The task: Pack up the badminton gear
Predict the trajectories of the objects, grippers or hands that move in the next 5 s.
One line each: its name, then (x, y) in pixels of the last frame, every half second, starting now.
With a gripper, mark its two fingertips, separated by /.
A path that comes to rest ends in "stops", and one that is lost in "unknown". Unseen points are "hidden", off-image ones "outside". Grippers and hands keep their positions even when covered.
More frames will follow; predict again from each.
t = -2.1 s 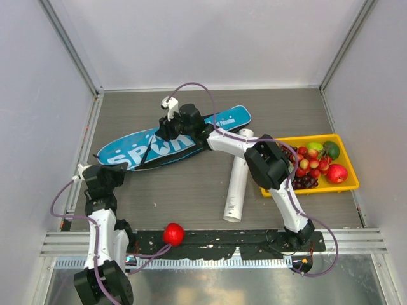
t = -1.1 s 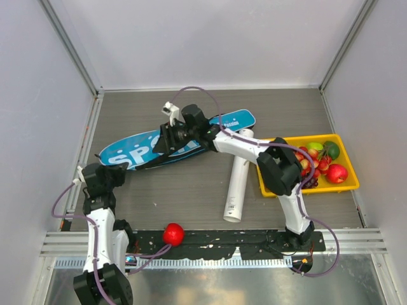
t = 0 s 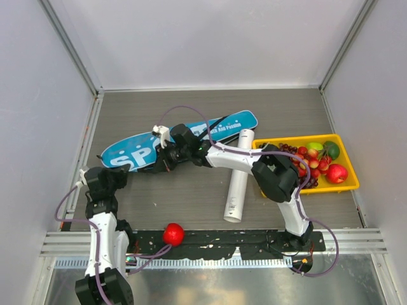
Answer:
robot's left gripper: (128, 165)/(128, 165) (127, 170)/(127, 170) (125, 172)/(125, 172) (129, 179)/(129, 179) (129, 179)/(129, 179) (129, 179)/(129, 179) (130, 178)/(130, 178) (130, 178)/(130, 178) (132, 180)/(132, 180) (127, 176)/(127, 176) (114, 165)/(114, 165)
robot's right gripper: (154, 170)/(154, 170) (150, 143)/(150, 143) (165, 167)/(169, 163) (157, 171)/(163, 167) (146, 185)/(154, 180) (144, 184)/(151, 180) (139, 182)/(146, 178) (142, 179)/(143, 178) (151, 181)/(151, 181) (171, 167)/(172, 167) (186, 146)/(186, 146)

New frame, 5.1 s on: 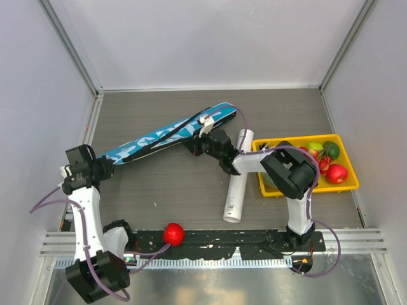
blue badminton racket bag: (170, 135) (163, 129) (162, 122) (158, 129) (154, 135) (153, 135) (150, 135) (150, 134) (150, 136) (149, 138) (151, 140)
robot's left gripper: (112, 162)/(112, 162) (102, 148)/(102, 148) (104, 127)/(104, 113) (99, 140)/(103, 118) (102, 126)/(120, 112) (166, 121)/(179, 135) (181, 133)/(186, 148) (181, 135)/(182, 139) (179, 134)/(179, 134) (174, 133)/(174, 133) (170, 138)/(170, 138)
robot's right gripper: (186, 142)/(186, 142) (211, 117)/(211, 117) (214, 115)/(215, 115) (212, 119)/(212, 119) (211, 124)/(211, 124) (210, 127)/(210, 127) (210, 125)/(210, 125) (209, 125)/(210, 125) (220, 120)/(220, 120) (246, 111)/(246, 111) (258, 106)/(262, 106)

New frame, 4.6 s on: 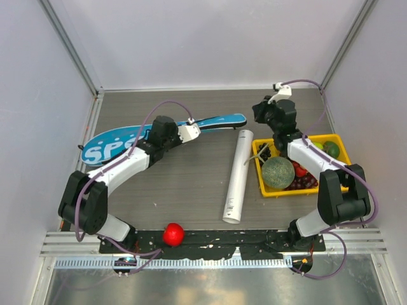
blue badminton racket bag: (149, 139) (152, 140) (156, 135) (156, 135) (157, 135) (157, 135) (156, 136) (155, 137) (148, 139) (140, 138) (137, 137)
robot's left gripper: (172, 134)/(172, 134) (169, 137)/(170, 137) (169, 130)/(170, 130) (171, 135)/(171, 135) (172, 135)/(172, 136) (172, 135)/(172, 136) (172, 134)/(172, 134) (168, 133)/(169, 133) (167, 132)/(167, 132) (151, 130)/(151, 130) (151, 119)/(151, 120)
robot's right gripper: (254, 107)/(255, 107) (254, 107)/(261, 108) (237, 127)/(244, 127) (225, 126)/(232, 127) (226, 123)/(230, 123) (230, 122)/(230, 122) (244, 126)/(244, 126) (249, 128)/(249, 128) (247, 129)/(247, 129) (271, 118)/(271, 119) (262, 109)/(261, 111)

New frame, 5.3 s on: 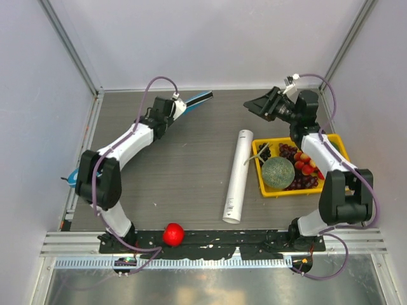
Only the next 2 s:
blue badminton racket bag: (132, 141) (144, 149) stops
robot's left gripper: (155, 124)/(155, 124) (155, 112)/(174, 123) (152, 121)/(174, 130) (156, 156)/(173, 170) (152, 155)/(170, 169)
robot's right gripper: (244, 105)/(249, 109) (239, 134)/(257, 133) (247, 159)/(266, 156) (260, 160)/(280, 155) (263, 160)/(284, 156)

